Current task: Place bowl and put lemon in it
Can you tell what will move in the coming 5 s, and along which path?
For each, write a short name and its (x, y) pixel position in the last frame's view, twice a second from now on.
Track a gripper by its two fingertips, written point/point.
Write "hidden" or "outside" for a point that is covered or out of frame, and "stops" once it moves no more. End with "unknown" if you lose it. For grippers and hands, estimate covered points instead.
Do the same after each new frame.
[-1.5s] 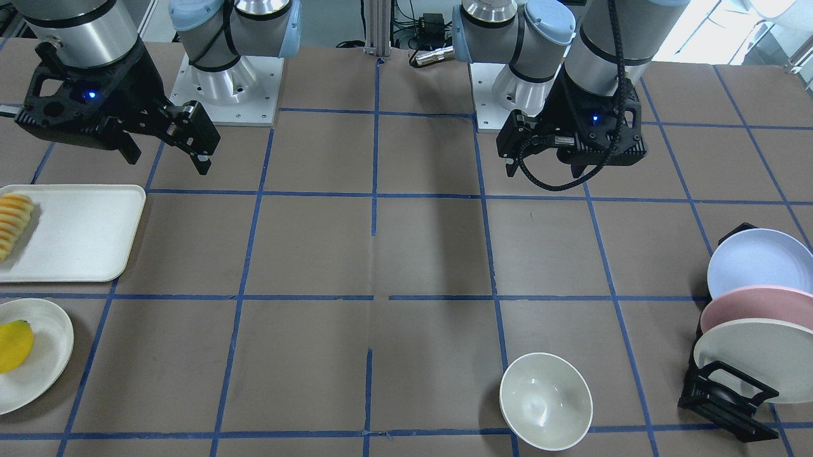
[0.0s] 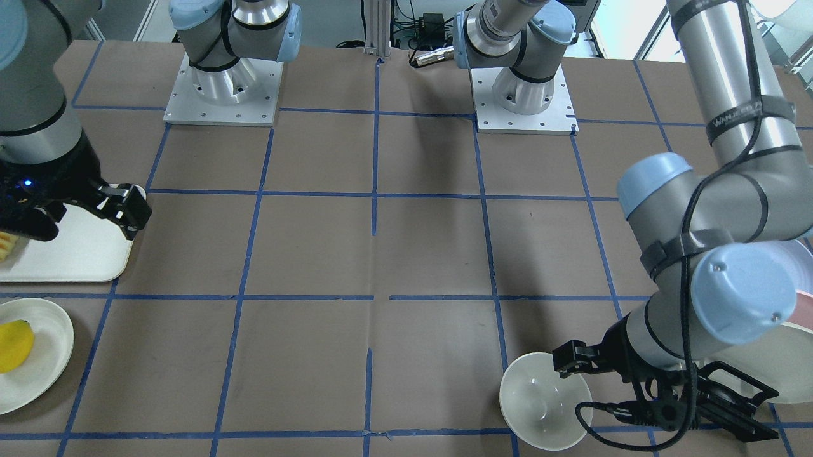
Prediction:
white bowl: (546, 401) (546, 401) (535, 395) (522, 387) (509, 380) (435, 328) (362, 278) (371, 283) (379, 288) stops
yellow lemon: (10, 345) (10, 345) (10, 345) (10, 345) (10, 345) (8, 345) (9, 342) (29, 329) (48, 316) (136, 299) (231, 282)
robot's left gripper: (619, 374)/(562, 370) (609, 396)/(558, 392) (594, 400)/(550, 398) (572, 402)/(567, 402) (555, 387)/(555, 387) (461, 331)/(461, 331) (399, 286)/(399, 286) (408, 295)/(408, 295) (416, 294)/(416, 294) (413, 293)/(413, 293) (430, 288)/(402, 285)
robot's right gripper: (132, 235)/(64, 218) (63, 274)/outside (20, 308)/outside (16, 332)/outside (18, 341)/outside (23, 345)/outside (19, 348)/outside (20, 334)/outside (69, 311)/(29, 310) (158, 296)/(117, 295) (255, 279)/(215, 276)

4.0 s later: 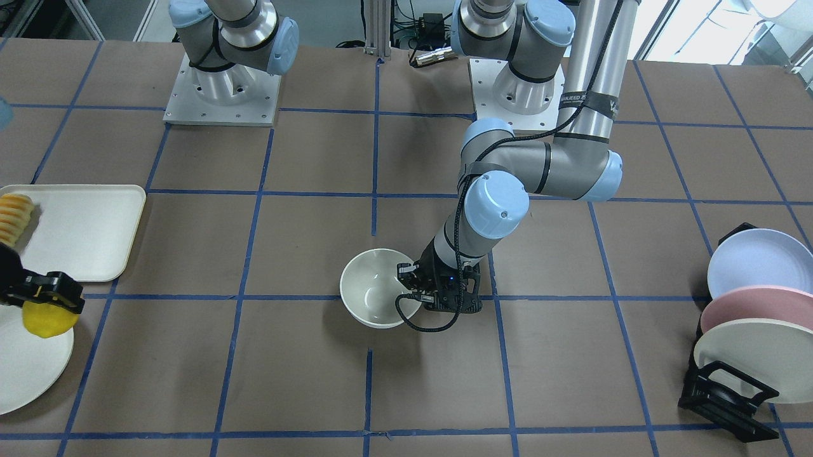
yellow lemon: (50, 315) (144, 298) (238, 281) (297, 273) (336, 274) (358, 285) (377, 294) stops
robot's left gripper: (416, 294)/(416, 294) (413, 293)/(413, 293) (434, 287)/(402, 283) (501, 257)/(449, 251) (558, 202)/(501, 196) (566, 188)/(507, 182) (575, 177)/(514, 169) (582, 181)/(523, 174) stops
robot's right gripper: (75, 310)/(35, 308) (166, 295)/(124, 295) (262, 278)/(222, 274) (327, 264)/(290, 259) (364, 272)/(329, 269) (390, 283)/(357, 280) (393, 290)/(361, 288) (393, 293)/(361, 290) (400, 292)/(354, 288) (381, 281)/(332, 274) (280, 258)/(226, 247)

